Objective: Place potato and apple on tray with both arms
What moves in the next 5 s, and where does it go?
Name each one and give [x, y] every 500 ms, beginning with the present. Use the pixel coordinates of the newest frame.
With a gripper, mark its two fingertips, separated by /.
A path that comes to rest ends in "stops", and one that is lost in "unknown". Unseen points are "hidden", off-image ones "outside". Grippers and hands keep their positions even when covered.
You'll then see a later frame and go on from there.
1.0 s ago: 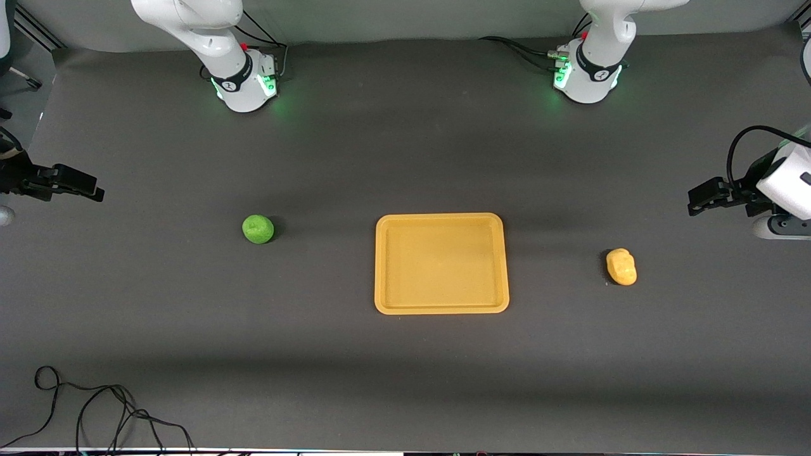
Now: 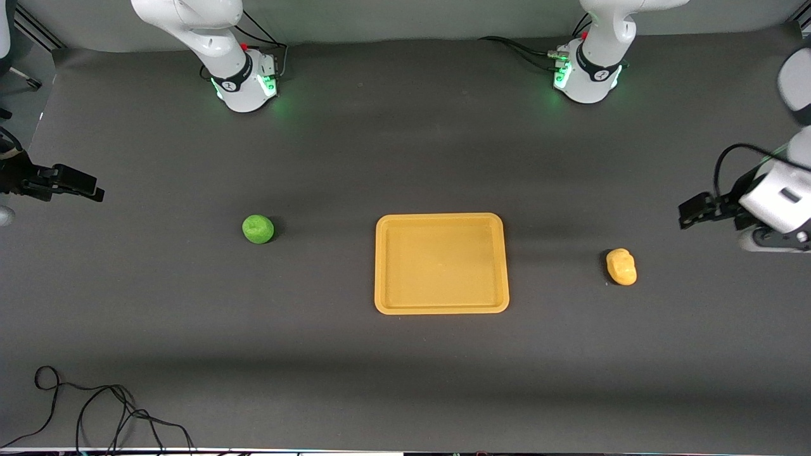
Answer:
yellow potato: [621, 266] [621, 266] [621, 266] [581, 261] [534, 255] [491, 250] [483, 257] [478, 262] stops
robot's left gripper: [684, 224]/[735, 225] [636, 247]/[678, 250] [607, 260]/[641, 263] [611, 264]/[633, 266] [571, 261]/[596, 262] [476, 245]/[499, 248] [464, 255]/[487, 258] [459, 256]/[491, 260] [507, 265]/[547, 264] [628, 254]/[674, 246] [657, 242]/[704, 233]
robot's right gripper: [53, 196]/[100, 197] [51, 196]/[98, 197] [52, 198]/[99, 199] [51, 199]/[99, 199] [51, 199]/[99, 199] [51, 199]/[98, 200] [50, 200]/[98, 201] [69, 192]/[117, 190] [134, 164]/[179, 158] [194, 200]/[232, 196] [234, 229]/[267, 226]

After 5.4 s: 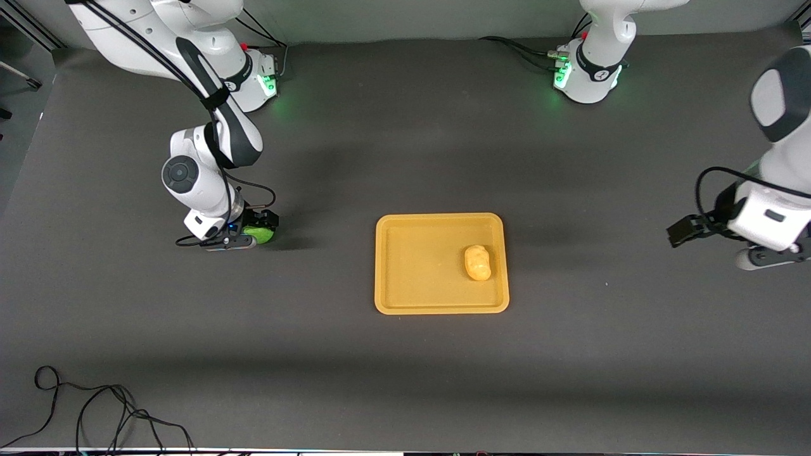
green apple: [257, 228] [252, 236] [259, 247] [323, 256] [392, 264] [432, 269] stops
robot's left gripper: [672, 243]/[719, 233] [685, 228]/[734, 223] [692, 229]/[743, 224] [699, 226]/[751, 221] [696, 217]/[749, 213] [697, 217]/[750, 213] [699, 217]/[753, 214] [695, 217]/[751, 214] [684, 216]/[742, 215] stops
robot's right gripper: [241, 231]/[272, 228] [244, 232]/[268, 231] [241, 244]/[269, 244] [333, 261]/[363, 265] [409, 266]/[437, 269] [418, 269]/[444, 271] [415, 268]/[444, 271] [403, 257]/[439, 263] [305, 232]/[351, 237] [166, 198]/[215, 197] [63, 197]/[111, 194]

